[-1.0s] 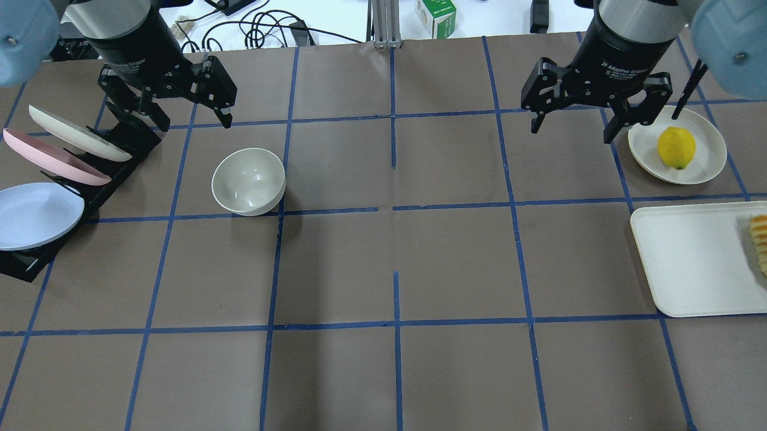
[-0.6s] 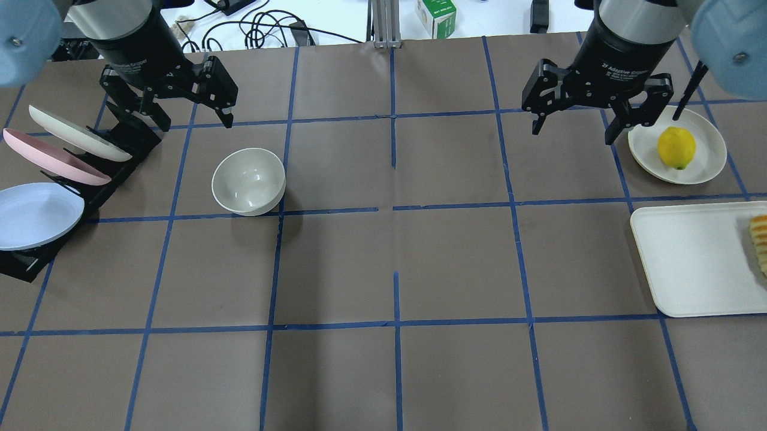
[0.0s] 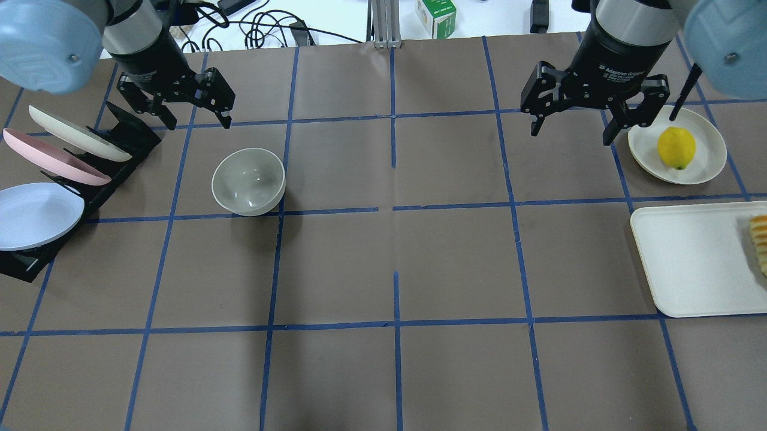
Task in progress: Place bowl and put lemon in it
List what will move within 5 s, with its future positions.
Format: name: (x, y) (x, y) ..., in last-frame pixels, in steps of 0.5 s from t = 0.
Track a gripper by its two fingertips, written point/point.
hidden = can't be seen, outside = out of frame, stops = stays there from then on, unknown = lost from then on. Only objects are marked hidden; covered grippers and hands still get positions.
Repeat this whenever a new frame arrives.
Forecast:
white bowl: (248, 182) (248, 182) (248, 182) (248, 182) (249, 181) (254, 177) (283, 169) (362, 175) (377, 182) (392, 189) (394, 190)
yellow lemon: (676, 147) (676, 147) (676, 147) (676, 147) (676, 147) (676, 147) (679, 149) (696, 144) (675, 138) (654, 131) (567, 130)
robot's left gripper: (177, 126)/(227, 124) (183, 139)/(226, 138) (194, 169)/(233, 168) (208, 190)/(244, 188) (220, 190)/(236, 189) (226, 184)/(226, 184) (253, 176)/(253, 176) (332, 185)/(332, 185) (363, 197)/(363, 197) (358, 200)/(367, 198) (300, 173)/(339, 167)
robot's right gripper: (536, 132)/(602, 141) (585, 121)/(647, 127) (654, 116)/(708, 115) (678, 125)/(725, 122) (665, 137)/(707, 133) (657, 147)/(697, 143) (663, 151)/(690, 149) (682, 146)/(712, 142) (678, 136)/(710, 133) (638, 130)/(672, 128) (551, 128)/(586, 127)

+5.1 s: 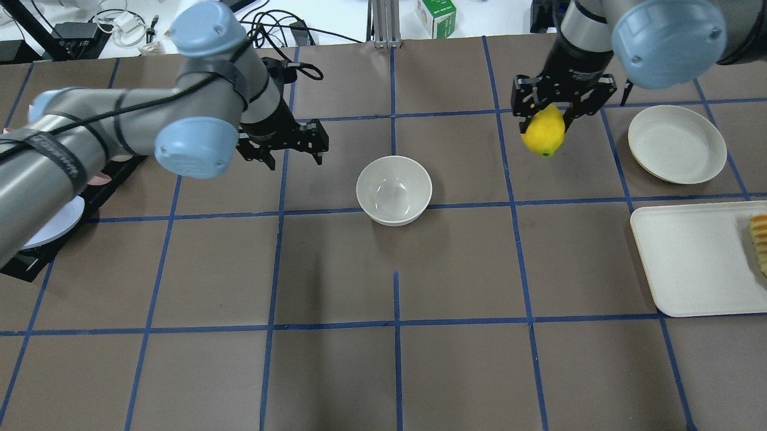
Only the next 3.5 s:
yellow lemon: (543, 129) (457, 148) (400, 172) (394, 188) (394, 196) stops
robot's left gripper: (279, 167)/(320, 161) (200, 143)/(252, 140) (182, 131)/(238, 128) (182, 123)/(238, 119) (180, 124)/(235, 120) stops
robot's right gripper: (526, 131)/(562, 130) (437, 146)/(471, 148) (384, 170)/(416, 172) (380, 186)/(410, 188) (381, 195)/(410, 197) (379, 196)/(411, 198) (382, 173)/(426, 177) (438, 142)/(489, 147)

